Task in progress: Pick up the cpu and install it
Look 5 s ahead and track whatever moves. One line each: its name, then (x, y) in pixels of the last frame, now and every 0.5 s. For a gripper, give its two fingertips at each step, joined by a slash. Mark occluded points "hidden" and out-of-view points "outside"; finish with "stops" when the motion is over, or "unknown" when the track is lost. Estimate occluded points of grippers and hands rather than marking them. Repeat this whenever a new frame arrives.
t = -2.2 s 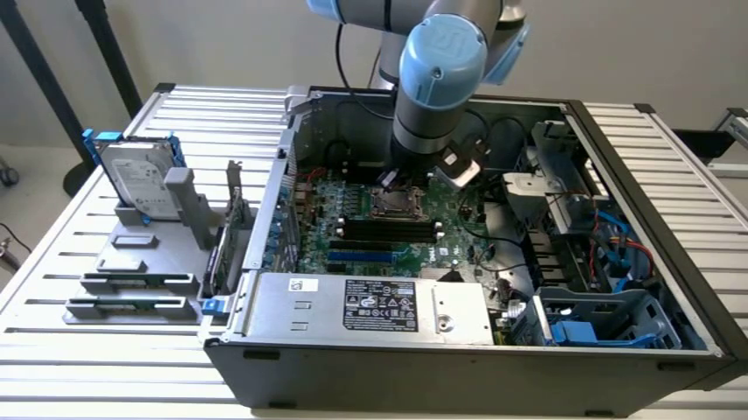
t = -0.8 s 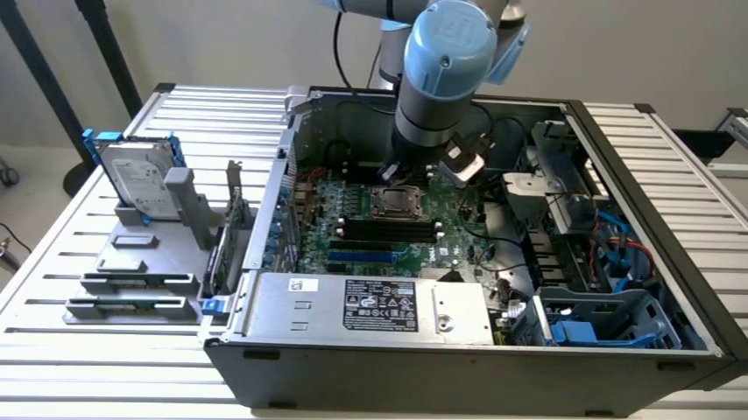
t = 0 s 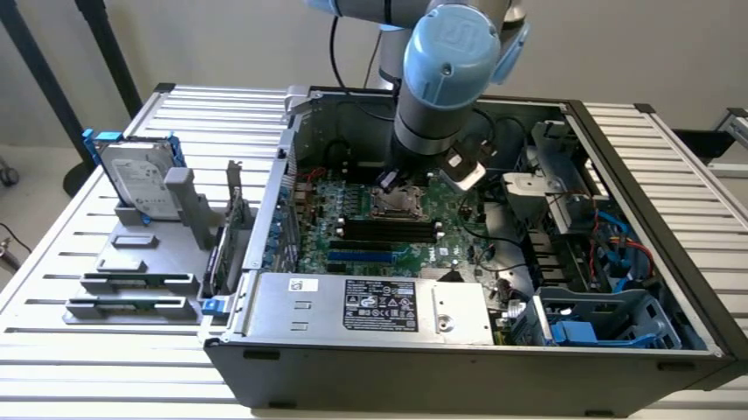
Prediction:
metal CPU socket lever: (394, 184) (392, 186) (391, 187) (389, 189) (387, 190) (385, 192) (381, 195) (378, 197) stops
gripper: (406, 182)/(407, 182) (405, 185)/(405, 185) (404, 187)/(404, 187) (402, 188)/(403, 188) (401, 190)/(401, 190) (396, 192)/(396, 192) (390, 194)/(390, 194) (384, 197)/(385, 197) (382, 198)/(382, 198) stops

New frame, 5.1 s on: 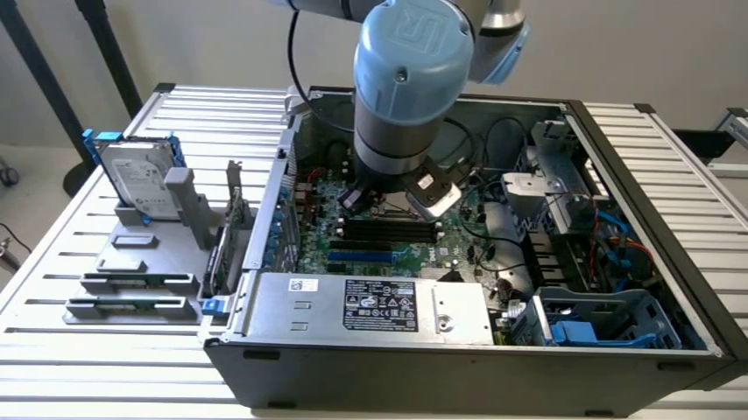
gripper: (378, 199)/(378, 198) (377, 200)/(378, 199) (376, 200)/(377, 200) (375, 202)/(375, 202) (372, 204)/(372, 204) (370, 205)/(370, 205) (369, 206)/(369, 206) stops

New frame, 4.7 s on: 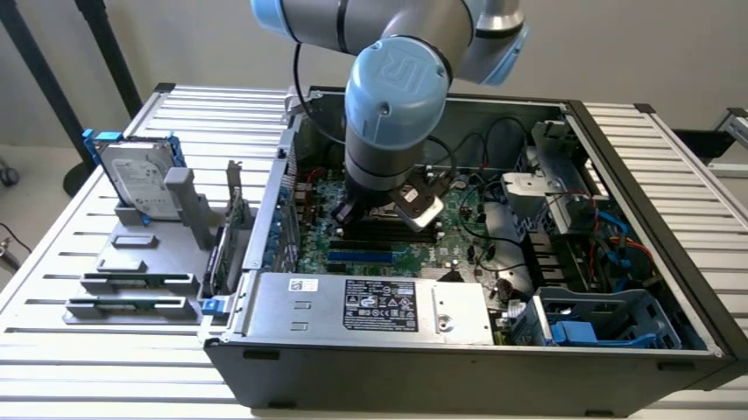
gripper: (367, 210)/(367, 210) (367, 212)/(367, 211) (366, 212)/(367, 212) (366, 214)/(366, 214) (366, 215)/(366, 215) (366, 212)/(366, 212) (366, 205)/(366, 205) (365, 197)/(365, 197) (364, 191)/(364, 191) (362, 187)/(363, 187) (361, 183)/(361, 183)

